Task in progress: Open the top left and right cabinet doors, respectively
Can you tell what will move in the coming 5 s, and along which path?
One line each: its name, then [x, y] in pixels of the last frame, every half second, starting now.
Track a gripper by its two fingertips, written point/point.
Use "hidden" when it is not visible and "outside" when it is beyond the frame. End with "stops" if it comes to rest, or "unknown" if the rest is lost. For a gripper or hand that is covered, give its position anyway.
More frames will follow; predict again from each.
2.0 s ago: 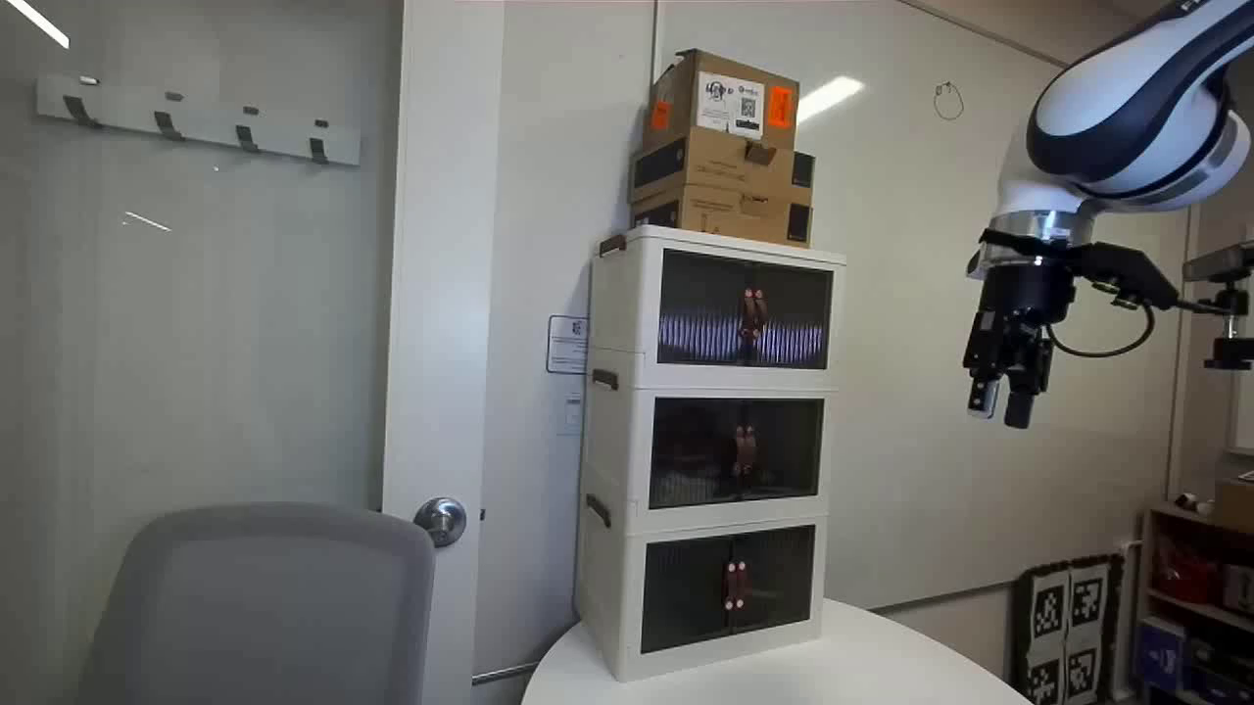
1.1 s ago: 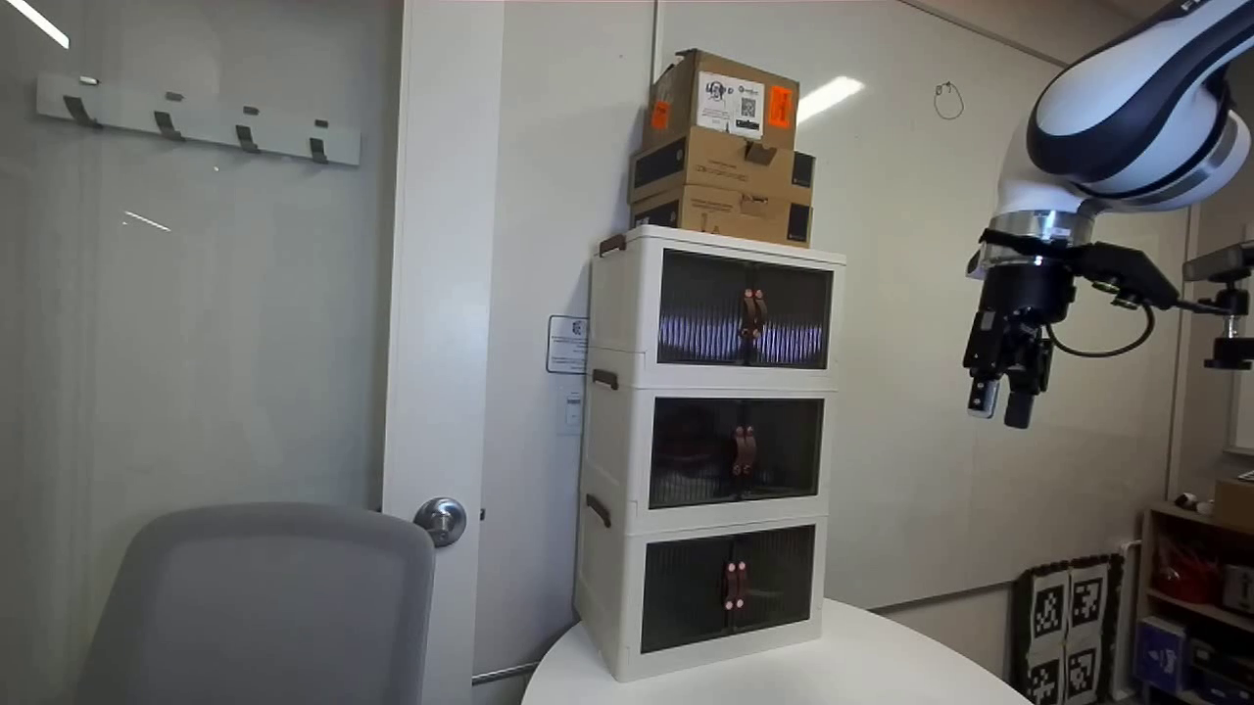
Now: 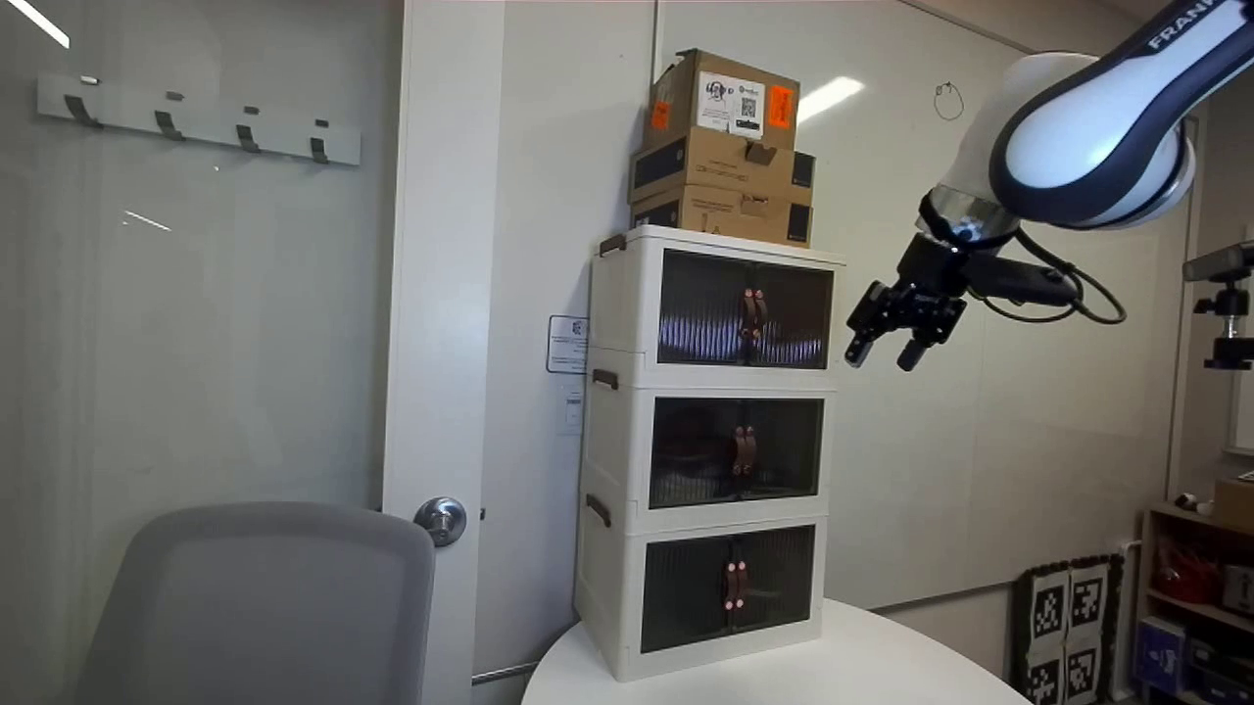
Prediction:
gripper: [899, 366]/[850, 364] [870, 316]/[819, 320] [853, 284]/[797, 289] [849, 312]/[794, 317] [850, 314]/[797, 319] [829, 316]/[778, 310] [809, 312]/[761, 303] [837, 326]/[789, 320] [816, 327]/[768, 323] [789, 319]/[742, 312] [787, 318]/[742, 312]

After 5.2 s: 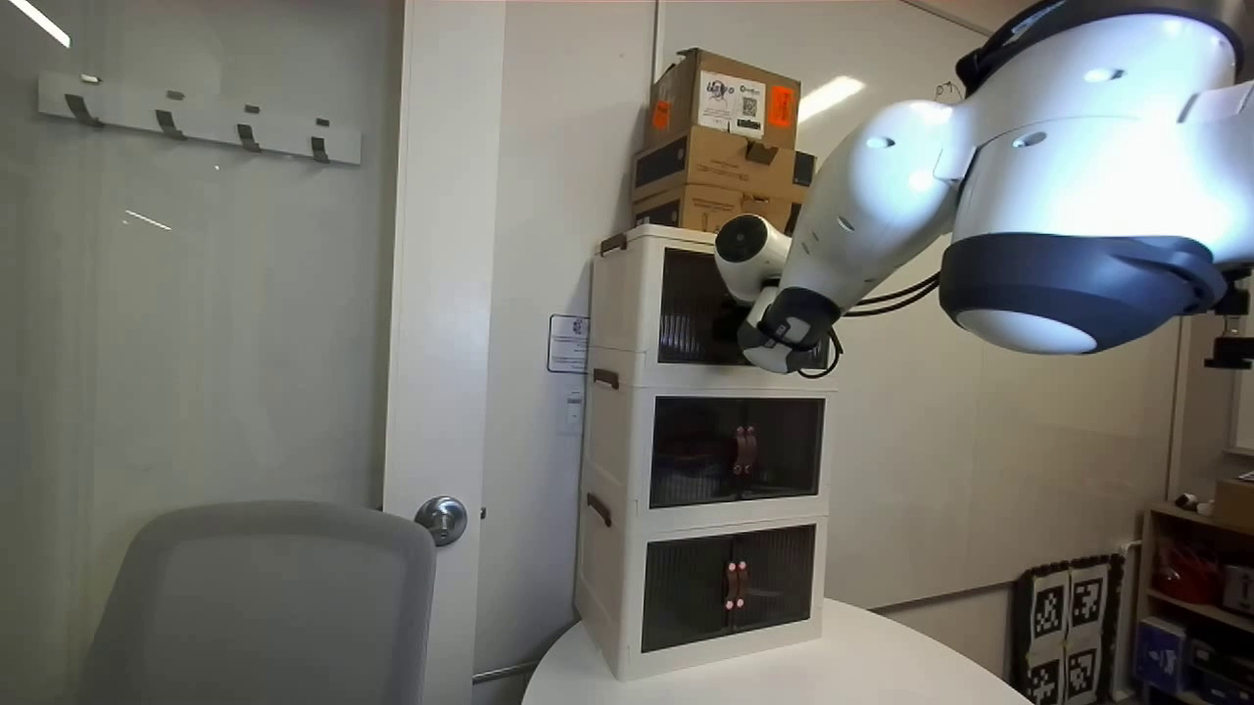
gripper: [790, 320]/[745, 315] [799, 323]/[754, 319] [808, 321]/[762, 318] [814, 322]/[767, 321] [816, 324]/[765, 325] [806, 324]/[755, 323] [792, 330]/[744, 329] [775, 328]/[730, 325] [759, 342]/[715, 332] [799, 369]/[748, 365] [863, 401]/[805, 410]

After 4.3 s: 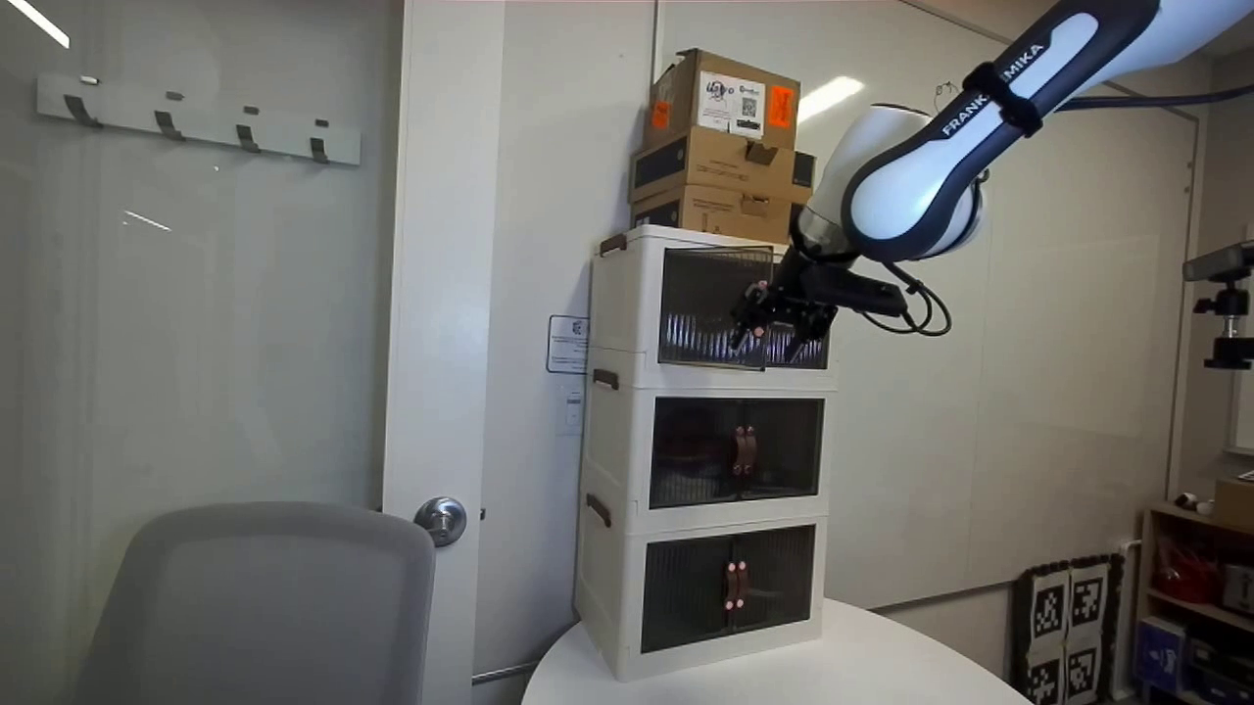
gripper: [783, 359]/[735, 352] [837, 391]/[782, 395] [912, 396]/[851, 413] [923, 356]/[863, 362] [919, 315]/[863, 313] [917, 298]/[862, 295] [916, 298]/[861, 295] [907, 291]/[854, 288] [889, 287]/[843, 284] [873, 292]/[836, 288] [828, 291]/[797, 279]

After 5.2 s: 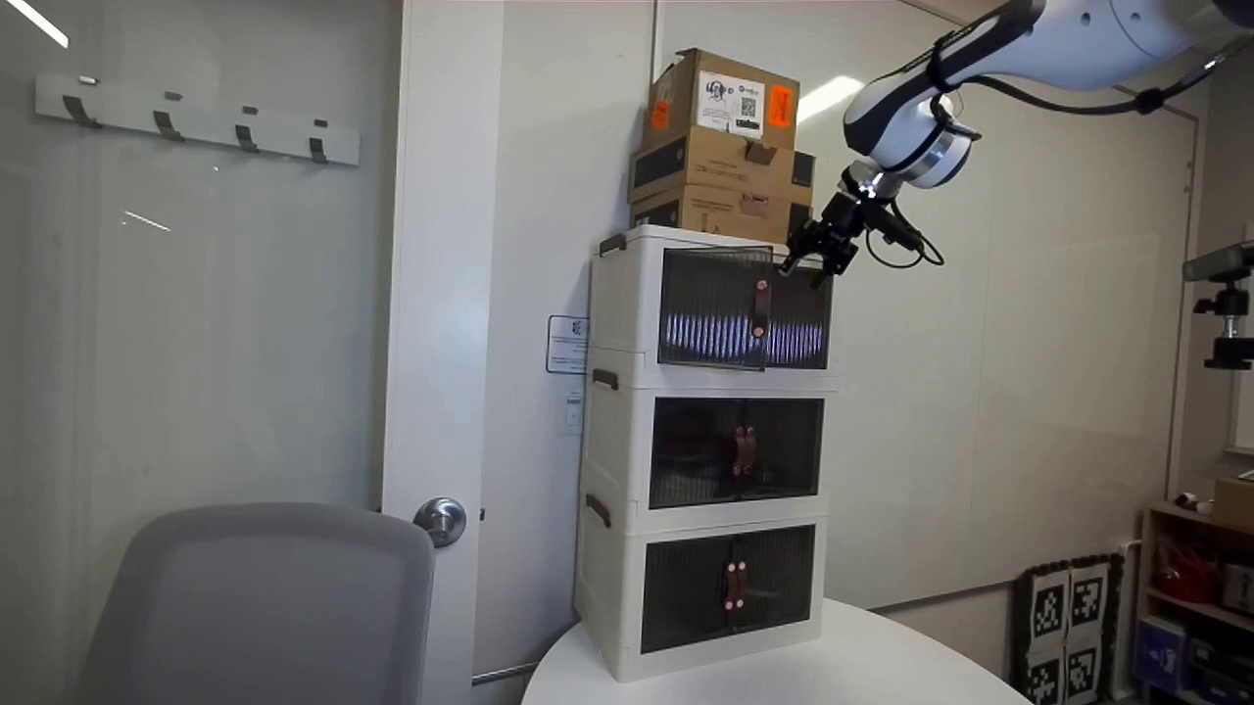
gripper: [815, 290]/[787, 278] [808, 294]/[784, 289] [801, 299]/[777, 292] [817, 316]/[798, 303] [808, 315]/[789, 304] [766, 300]/[752, 285] [770, 297]/[756, 283] [788, 306]/[772, 294] [765, 313]/[749, 303] [764, 315]/[747, 306] [761, 324]/[746, 315]

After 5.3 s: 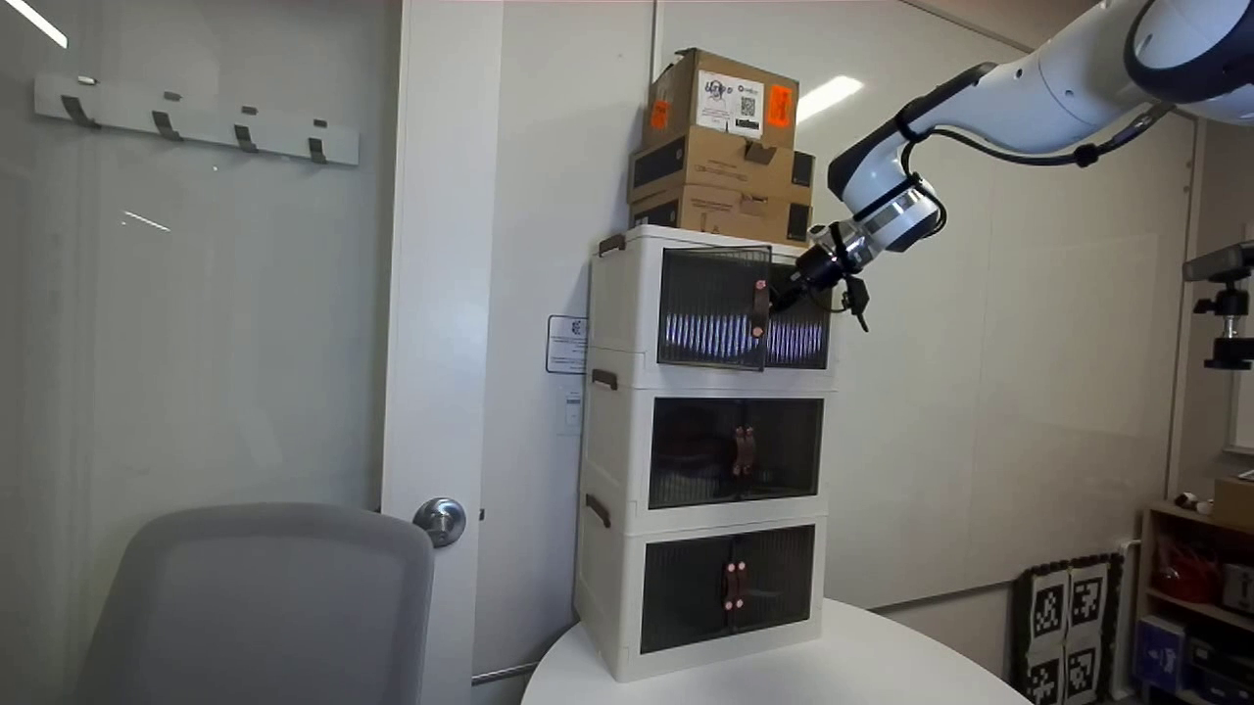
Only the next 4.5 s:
tinted ribbed cabinet door: [790, 315] [791, 315] [796, 315] [804, 315] [815, 315] stops
gripper: [760, 323]/[754, 317] [759, 323]/[758, 317] [767, 328]/[772, 317] [779, 336]/[776, 324] [807, 338]/[793, 330] [834, 317]/[808, 323] [895, 306]/[859, 322] [964, 348]/[926, 370] [958, 442]/[923, 464] [1026, 561]/[984, 586]

